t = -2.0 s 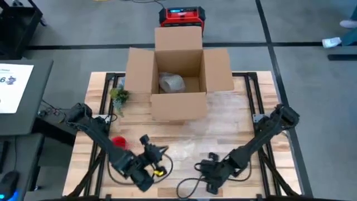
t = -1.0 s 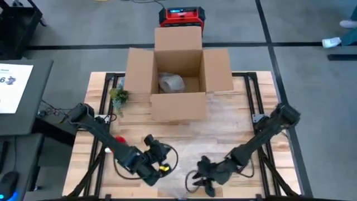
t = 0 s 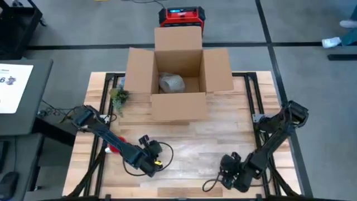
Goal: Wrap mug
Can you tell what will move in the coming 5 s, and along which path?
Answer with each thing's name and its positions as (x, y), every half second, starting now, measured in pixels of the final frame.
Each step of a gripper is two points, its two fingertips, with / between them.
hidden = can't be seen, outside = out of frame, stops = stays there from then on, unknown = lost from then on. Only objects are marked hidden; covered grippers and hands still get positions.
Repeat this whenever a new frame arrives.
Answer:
red mug: (118, 145) (118, 145) (118, 145) (119, 147) (136, 151) (153, 155) (174, 155) (179, 155) (180, 154) stops
left gripper: (157, 145)/(161, 150) (143, 149)/(153, 158) (124, 145)/(133, 152) (119, 143)/(126, 146) (134, 147)/(140, 151) (149, 152)/(154, 156) (171, 155)/(176, 159) (177, 156)/(182, 160) stops
right gripper: (221, 166)/(220, 171) (218, 167)/(217, 172) (214, 169)/(213, 175) (213, 169)/(212, 175) (212, 169)/(211, 175) (211, 169)/(209, 174) (212, 170)/(211, 176) stops

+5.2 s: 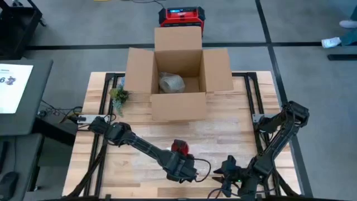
red mug: (180, 150) (178, 149) (175, 150) (174, 149) (173, 150) (170, 151) (167, 151) (166, 151) (167, 153) stops
left gripper: (178, 154)/(182, 157) (176, 152)/(181, 156) (174, 153)/(178, 157) (173, 152)/(177, 157) (172, 152)/(177, 157) (170, 153)/(174, 158) (167, 154)/(171, 159) (166, 154)/(170, 159) (166, 155)/(170, 160) (166, 156)/(171, 161) (166, 154)/(167, 165)
right gripper: (213, 172)/(212, 178) (213, 172)/(212, 178) (213, 172)/(212, 178) (213, 172)/(212, 178) (213, 171)/(211, 178) (216, 167)/(215, 173) (220, 163)/(219, 169) (228, 166)/(226, 172) (229, 169)/(227, 174) (230, 165)/(229, 170) (234, 160)/(233, 164)

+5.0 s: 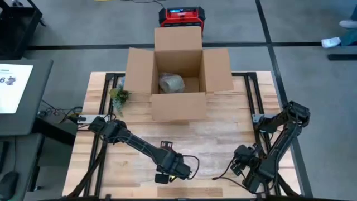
red mug: (166, 156) hidden hidden (165, 156) (165, 156) (165, 156) (165, 156) (165, 156) (165, 156) (158, 152) (154, 147)
bubble wrap sheet: (187, 159) (187, 158) (181, 158) (176, 157) (170, 158) (164, 159) (160, 161) (161, 162) (161, 162) (155, 157) (151, 156)
left gripper: (166, 154)/(167, 165) (161, 151)/(161, 165) (153, 168)/(153, 176) (145, 185)/(144, 188) (145, 188)/(144, 192) (146, 186)/(146, 195) (146, 186)/(147, 197) (142, 173)/(146, 179) (143, 149)/(144, 151) (161, 138)/(160, 141) (155, 146)/(154, 149)
right gripper: (234, 160)/(233, 164) (237, 152)/(237, 156) (217, 155)/(217, 158) (197, 157)/(197, 160) (174, 160)/(175, 164) (150, 163)/(151, 169) (145, 169)/(148, 179) (159, 151)/(175, 170) (166, 185)/(174, 197) (155, 172)/(162, 185) (163, 182)/(170, 194)

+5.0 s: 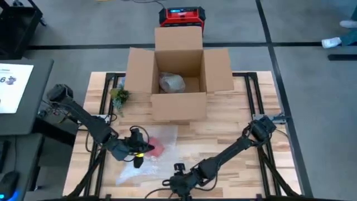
red mug: (154, 147) (153, 147) (154, 147) (155, 147) (159, 144) (170, 144) (182, 148) (186, 151) (188, 154) (188, 154) hidden
bubble wrap sheet: (151, 156) (149, 155) (151, 153) (154, 152) (157, 150) (162, 151) (172, 156) (176, 159) (177, 163) stops
left gripper: (155, 146)/(154, 149) (145, 141)/(147, 149) (145, 140)/(148, 148) (148, 141)/(150, 148) (155, 140)/(156, 147) (170, 144)/(168, 151) (181, 149)/(180, 157) (182, 150)/(180, 161) (171, 156)/(171, 169) (159, 161)/(163, 169) (156, 164)/(157, 169)
right gripper: (163, 182)/(170, 194) (176, 188)/(181, 197) (182, 187)/(186, 197) (187, 184)/(188, 196) (191, 182)/(190, 193) (197, 181)/(195, 190) (206, 181)/(204, 190) (207, 177)/(204, 186) (201, 171)/(198, 180) (186, 155)/(184, 169) (186, 151)/(183, 166)

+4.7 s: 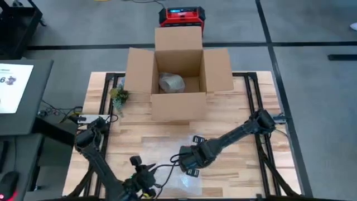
left gripper: (156, 164)/(157, 169) (156, 164)/(157, 170) (156, 165)/(157, 170) (156, 166)/(157, 170) (154, 168)/(156, 173) (151, 173)/(152, 177) (143, 179)/(144, 184) (150, 165)/(151, 169) (171, 160)/(171, 164) (182, 159)/(183, 163) (182, 159)/(183, 164)
right gripper: (187, 151)/(184, 166) (185, 151)/(182, 166) (184, 152)/(181, 166) (182, 152)/(179, 166) (184, 152)/(181, 166) (186, 152)/(183, 165) (188, 152)/(185, 165) (192, 161)/(192, 175) (200, 174)/(199, 187) (194, 168)/(193, 181) (188, 156)/(185, 170)

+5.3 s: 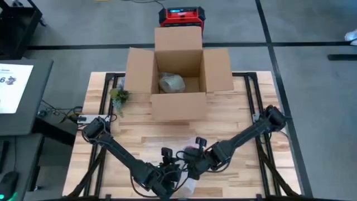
left gripper: (178, 159)/(180, 165) (170, 158)/(173, 166) (168, 158)/(173, 168) (168, 160)/(173, 171) (165, 164)/(169, 174) (156, 160)/(158, 167) (148, 157)/(149, 162) (152, 162)/(152, 165) (155, 166)/(155, 169) stops
right gripper: (189, 152)/(184, 166) (184, 150)/(180, 165) (186, 149)/(183, 165) (190, 149)/(187, 165) (192, 150)/(191, 166) (190, 148)/(190, 163) (189, 146)/(188, 161) (188, 147)/(188, 161) (188, 147)/(188, 161) stops

